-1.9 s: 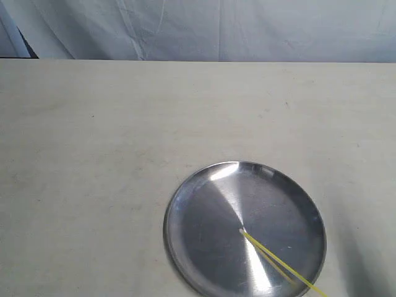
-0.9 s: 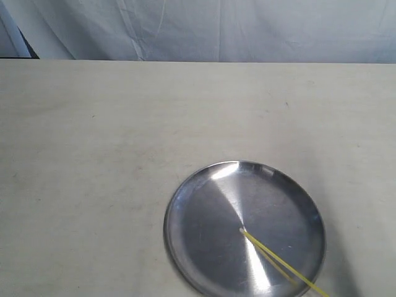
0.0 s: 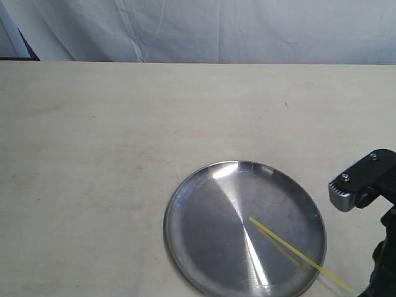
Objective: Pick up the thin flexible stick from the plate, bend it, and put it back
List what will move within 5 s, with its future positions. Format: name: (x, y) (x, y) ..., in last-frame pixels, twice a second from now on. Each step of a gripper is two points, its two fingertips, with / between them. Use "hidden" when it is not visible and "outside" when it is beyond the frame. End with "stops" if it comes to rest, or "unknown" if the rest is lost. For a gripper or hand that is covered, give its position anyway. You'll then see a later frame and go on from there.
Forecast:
thin yellow flexible stick: (303, 256) (309, 250) (309, 249) (311, 254) (309, 246) (277, 226) (222, 200) (168, 176) (103, 186) (32, 219) (33, 205)
robot's left gripper: outside outside outside outside outside outside outside outside (42, 147)/(28, 145) (27, 131)/(26, 131) (25, 56)/(25, 57)
robot's right gripper: (374, 291)/(382, 283) (339, 285)/(367, 257) (326, 286)/(351, 259) (338, 287)/(340, 284) outside (287, 289)/(289, 287) (204, 252)/(206, 251) (163, 296)/(165, 292) outside outside outside

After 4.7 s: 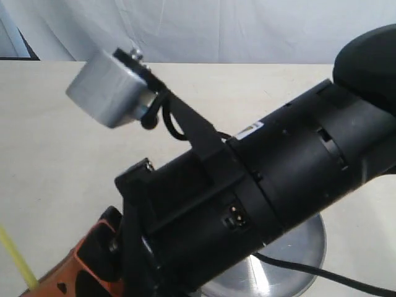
thin yellow flexible stick: (4, 235) (59, 179) (95, 144) (106, 144) (118, 144) (121, 136) (130, 134) (166, 157) (170, 146) (159, 136) (160, 129)
robot's left gripper: outside (75, 76)/(75, 76) (127, 71)/(127, 71) (138, 79)/(138, 80) (147, 63)/(148, 63) (146, 61)/(147, 61) (159, 76)/(160, 77) (196, 101)/(197, 102) (200, 97)/(200, 98) (180, 62)/(181, 63) (190, 64)/(191, 65)
robot's right gripper: outside (81, 279)/(83, 275) outside/(146, 258) (99, 226)/(132, 198) (127, 243)/(160, 207) (117, 218)/(167, 184) (128, 218)/(131, 216) (151, 224)/(153, 222) (189, 208)/(191, 207) (153, 206)/(155, 204) (177, 196)/(179, 194)

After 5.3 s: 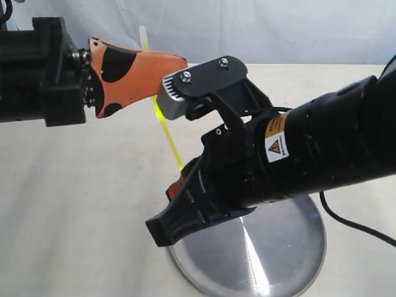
thin yellow flexible stick: (164, 124) (156, 125) (168, 126) (170, 112) (182, 130) (174, 157) (197, 146) (219, 135) (242, 165) (239, 197) (231, 228)
robot's left gripper: (196, 70)/(197, 71) (179, 81)/(180, 82) (194, 76)/(195, 76) (175, 78)/(176, 78) (191, 64)/(192, 64) (177, 107)/(178, 108) (192, 115)/(192, 116) (189, 101)/(201, 119) (168, 48)/(180, 75) outside outside
robot's right gripper: (169, 197)/(171, 196) (147, 181)/(149, 179) (168, 203)/(171, 202) (155, 154)/(158, 152) (194, 204)/(196, 202) (158, 206)/(161, 204) (235, 193)/(237, 191) (243, 195)/(245, 193) (261, 211)/(263, 209) (262, 231)/(264, 230) (255, 245)/(280, 223)

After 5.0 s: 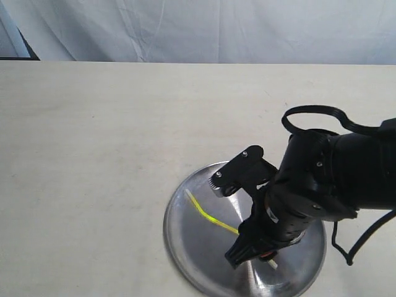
robot's right gripper: (255, 245)/(280, 223) (273, 168)/(274, 168) (304, 143)/(305, 143) (391, 127)/(392, 127) outside outside stops

